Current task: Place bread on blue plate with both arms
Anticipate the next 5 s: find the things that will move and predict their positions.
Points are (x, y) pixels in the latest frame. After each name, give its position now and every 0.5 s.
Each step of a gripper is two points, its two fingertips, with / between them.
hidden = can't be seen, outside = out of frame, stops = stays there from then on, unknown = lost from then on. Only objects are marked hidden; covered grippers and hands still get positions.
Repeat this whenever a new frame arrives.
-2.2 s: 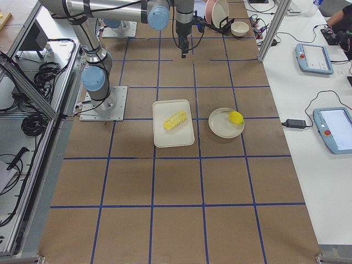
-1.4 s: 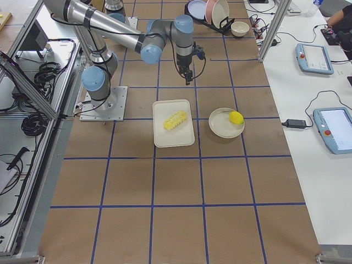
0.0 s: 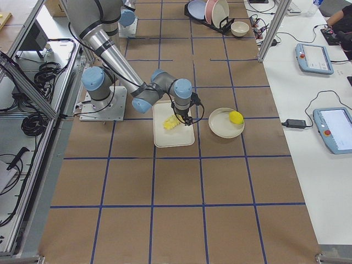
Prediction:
yellow ridged bread: (174, 120) (172, 118) (170, 116) (172, 104) (176, 88) (180, 73) (181, 67) (181, 65) (181, 64) (181, 65) (182, 61)
blue plate: (198, 9) (198, 9) (197, 9) (197, 9) (196, 8) (196, 7) (194, 10) (192, 18) (192, 30) (197, 45) (197, 51)
robot's left gripper: outside (199, 2)/(199, 4) (199, 5)/(199, 6) (199, 3)/(199, 3) outside outside outside (187, 7)/(187, 7) (191, 20)/(191, 21) (196, 36)/(196, 36) (196, 43)/(196, 43)
robot's right gripper: (177, 113)/(186, 124) (177, 117)/(182, 123) (175, 115)/(176, 116) (173, 96)/(174, 97) (178, 80)/(178, 81) (184, 70)/(185, 70) (186, 62)/(186, 62) stops

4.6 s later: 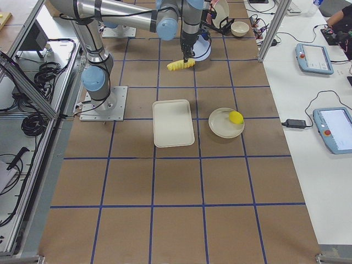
yellow ridged bread: (181, 65) (183, 60) (184, 55) (187, 52) (193, 57) (199, 61) stops
blue plate: (198, 48) (197, 52) (196, 56) (195, 59) stops
robot's left gripper: (196, 38)/(196, 38) (196, 44)/(196, 45) (196, 42)/(196, 43) (194, 22)/(196, 27) (187, 1)/(189, 7) outside stops
robot's right gripper: (185, 61)/(185, 62) (184, 62)/(184, 62) (185, 58)/(185, 59) (190, 44)/(191, 45) (192, 39)/(194, 40) (192, 39)/(197, 43) (191, 40)/(199, 49) (191, 39)/(198, 50) (189, 39)/(196, 49) (188, 37)/(195, 47) (187, 36)/(194, 46)

